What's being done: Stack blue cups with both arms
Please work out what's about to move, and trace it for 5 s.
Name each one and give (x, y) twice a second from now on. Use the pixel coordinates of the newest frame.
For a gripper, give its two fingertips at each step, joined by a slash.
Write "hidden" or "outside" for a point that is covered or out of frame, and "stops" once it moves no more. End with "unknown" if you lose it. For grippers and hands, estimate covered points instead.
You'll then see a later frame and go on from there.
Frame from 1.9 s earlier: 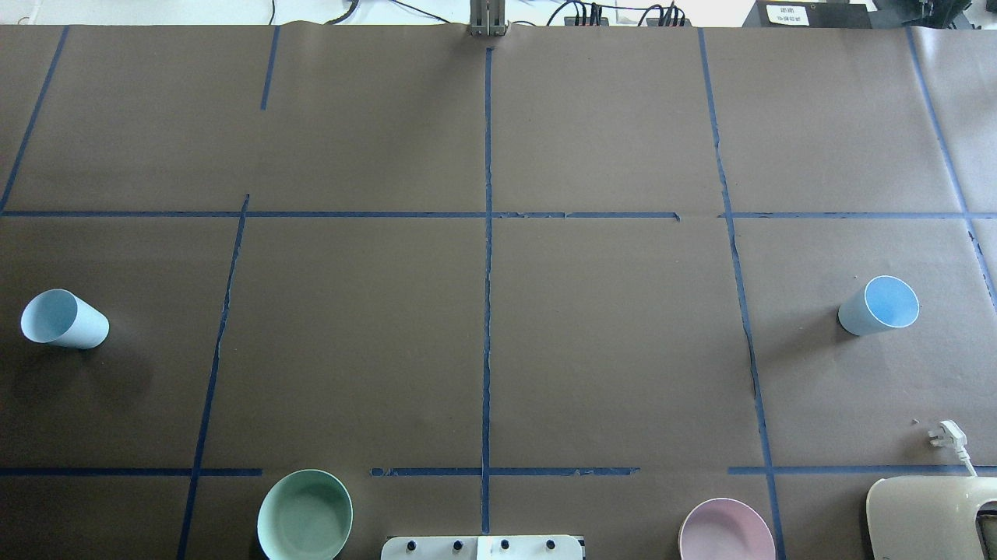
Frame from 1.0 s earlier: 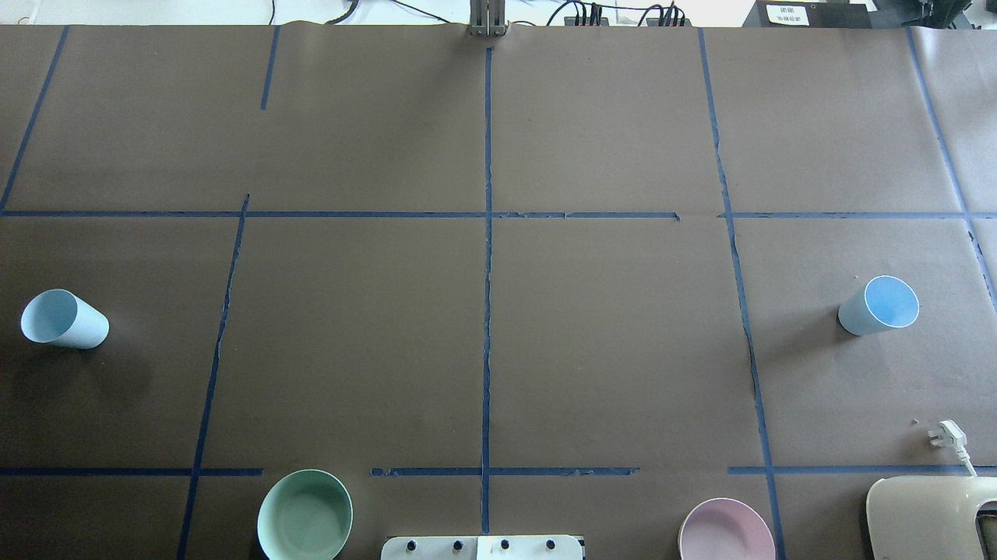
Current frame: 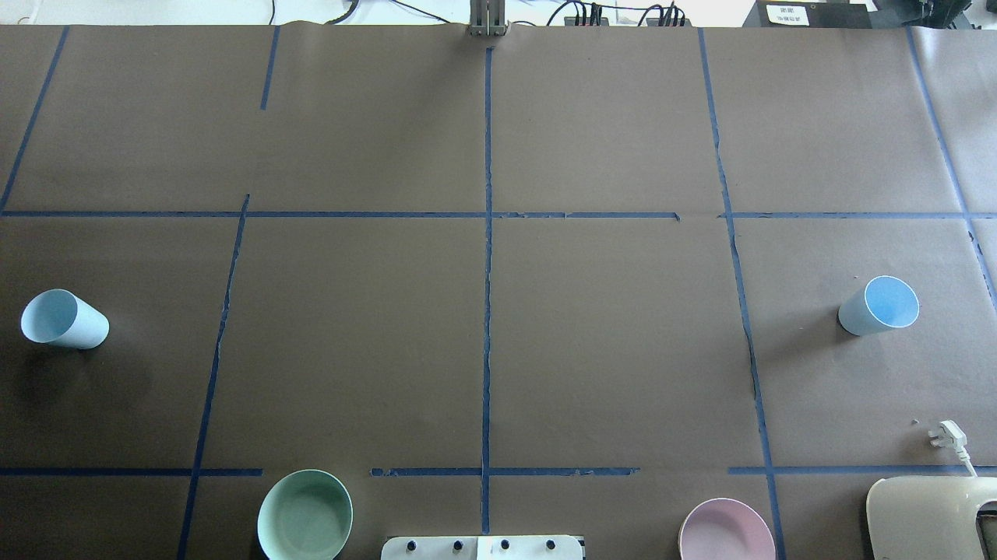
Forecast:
pale blue cup: (64, 319) (64, 319) (64, 319) (65, 316) (66, 314) (120, 301) (302, 261) (437, 270) (486, 289) stops
robot's left gripper: outside outside/(13, 284) outside/(42, 301) (4, 307)/(52, 311) (37, 312)/(40, 312) (78, 278)/(80, 278) (268, 232)/(270, 232) (441, 271)/(443, 271) (460, 290)/(463, 290) (442, 287)/(477, 288) (302, 250)/(364, 261)

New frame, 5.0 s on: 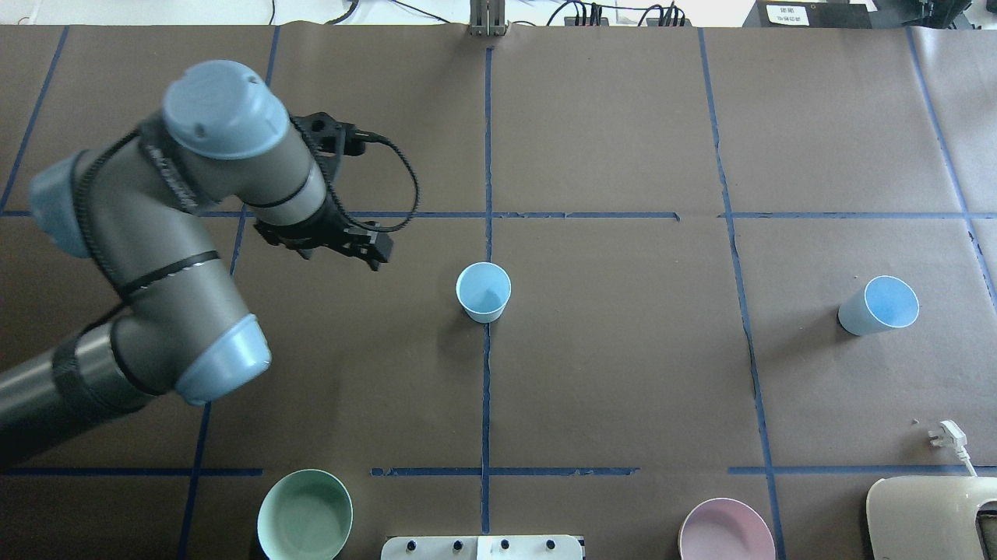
blue cup: (879, 306) (879, 306) (879, 306) (879, 306) (879, 306) (879, 306) (864, 296) (832, 274) (771, 261) (620, 278) (506, 288)
robot's left gripper: (308, 251)/(371, 262) (27, 195)/(85, 222) outside outside outside outside outside outside outside outside outside
robot's right gripper: outside outside outside (994, 256)/outside (903, 269)/(958, 266) (897, 300)/(951, 295) (896, 311)/(922, 308) (875, 287)/(877, 287) (763, 252)/(765, 252) (604, 276)/(606, 277) (522, 298)/(524, 298)

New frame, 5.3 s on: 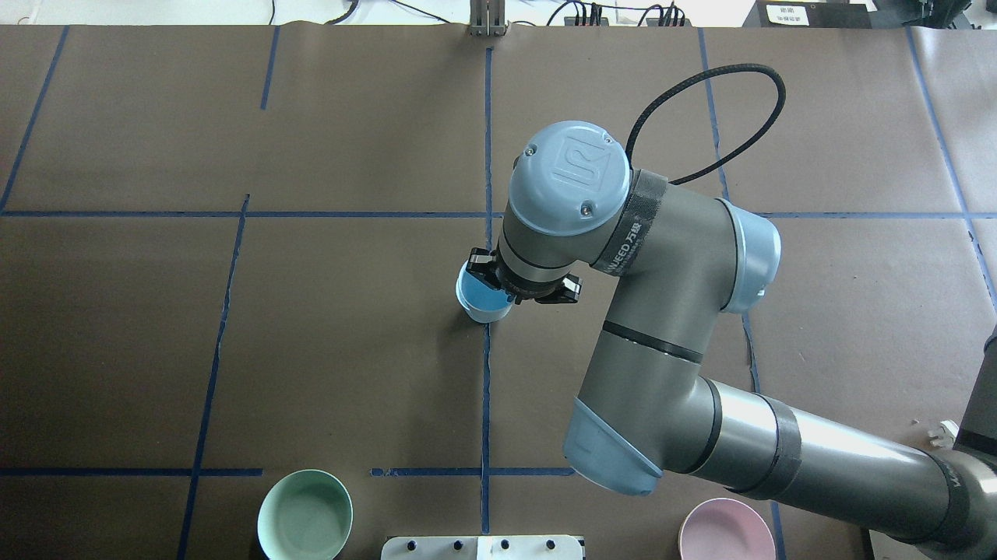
robot's right gripper: (512, 292)/(514, 292) (505, 285)/(507, 286) (507, 284)/(511, 285) (485, 271)/(538, 285) (565, 230)/(630, 238) (799, 195)/(860, 187) outside outside outside stops

